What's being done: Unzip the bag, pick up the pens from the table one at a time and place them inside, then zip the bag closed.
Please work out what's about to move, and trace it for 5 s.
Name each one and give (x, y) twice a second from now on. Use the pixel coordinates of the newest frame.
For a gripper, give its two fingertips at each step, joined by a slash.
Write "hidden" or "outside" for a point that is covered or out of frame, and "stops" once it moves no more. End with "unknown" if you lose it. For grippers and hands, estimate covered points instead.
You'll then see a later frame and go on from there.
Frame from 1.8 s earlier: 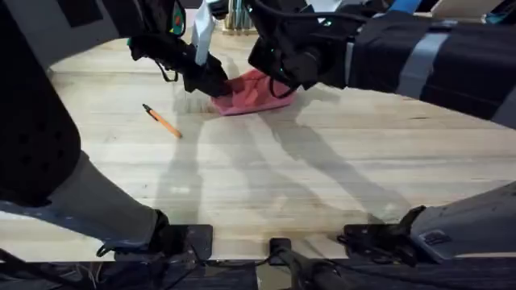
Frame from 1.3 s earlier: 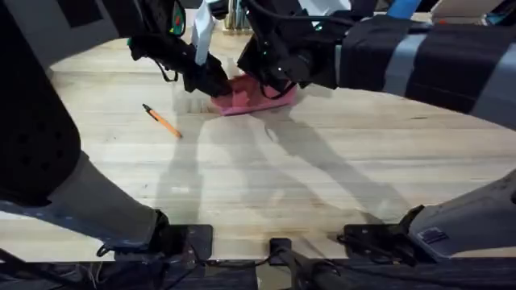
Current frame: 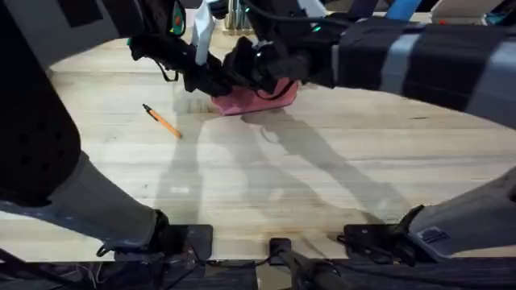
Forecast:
robot's right gripper: (229, 75)/(229, 76) (238, 45)/(278, 61) (251, 40)/(295, 48) (264, 24)/(308, 28) (258, 22)/(299, 26) (259, 20)/(299, 24) (255, 34)/(293, 36) (251, 46)/(287, 45) (243, 56)/(277, 54) (240, 63)/(272, 61) (242, 67)/(270, 64)

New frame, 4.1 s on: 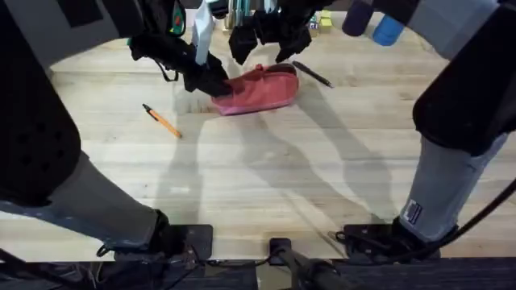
robot's right gripper: (242, 59)/(275, 56) (239, 65)/(271, 63) (243, 67)/(270, 65) (249, 67)/(264, 65) (258, 65)/(258, 65) (257, 65)/(257, 65) (257, 66)/(257, 66) (257, 62)/(257, 62) (256, 56)/(256, 56) (252, 59)/(252, 59) (233, 69)/(233, 69)

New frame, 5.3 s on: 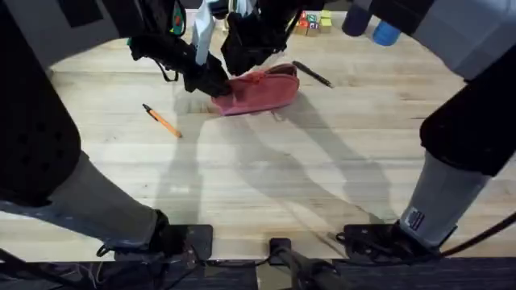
robot's right gripper: (233, 69)/(233, 69) (246, 66)/(246, 66) (250, 43)/(278, 35) (253, 42)/(283, 9) (271, 62)/(279, 13) (280, 68)/(270, 16) (280, 72)/(268, 21) (270, 85)/(257, 42) (261, 87)/(248, 47) (258, 96)/(247, 60) (255, 96)/(245, 62)

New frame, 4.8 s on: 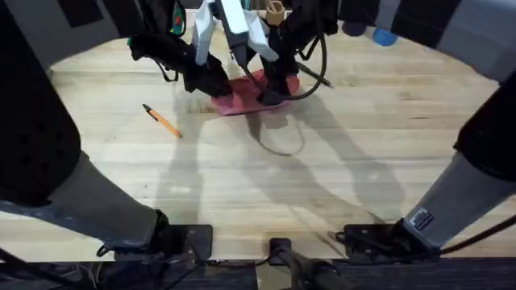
robot's right gripper: (256, 97)/(245, 62) (255, 94)/(245, 63) (261, 93)/(254, 63) (260, 92)/(253, 66) (258, 87)/(254, 72) (258, 86)/(254, 72) (257, 79)/(257, 79) stops

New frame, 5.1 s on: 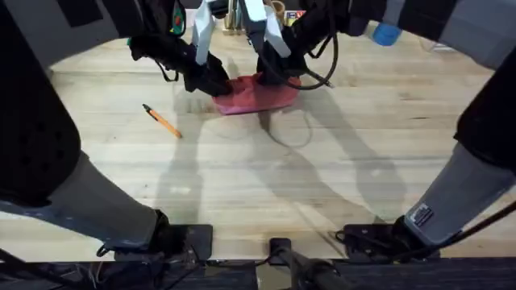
pink zippered pencil bag: (256, 93) (261, 92) (272, 86) (271, 86) (266, 90) (261, 93) stops
robot's left gripper: (233, 87)/(233, 87) (236, 86)/(236, 86) (244, 83)/(244, 83) (243, 83)/(243, 83) (238, 85)/(238, 85) (233, 85)/(233, 85) stops
robot's right gripper: (257, 77)/(257, 77) (261, 76)/(261, 76) (270, 61)/(270, 61) (273, 57)/(273, 57) (267, 69)/(267, 69) (251, 69)/(251, 69) (235, 72)/(235, 72) (220, 74)/(220, 74) (216, 72)/(216, 72) (221, 79)/(219, 71) (257, 96)/(249, 55)

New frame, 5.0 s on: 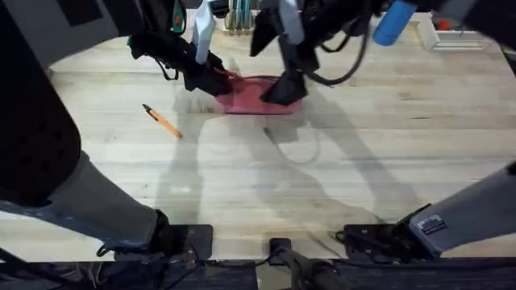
robot's left gripper: (233, 86)/(233, 86) (232, 74)/(238, 98) (229, 78)/(236, 104) (202, 47)/(213, 79) (180, 30)/(197, 73) stops
robot's right gripper: (257, 96)/(249, 55) (281, 87)/(277, 40) (281, 81)/(283, 35) (273, 61)/(279, 13) (261, 60)/(266, 15) (267, 41)/(267, 41) (270, 60)/(270, 60) (268, 71)/(268, 71) (264, 84)/(264, 84) (261, 94)/(261, 94) (260, 108)/(263, 80)

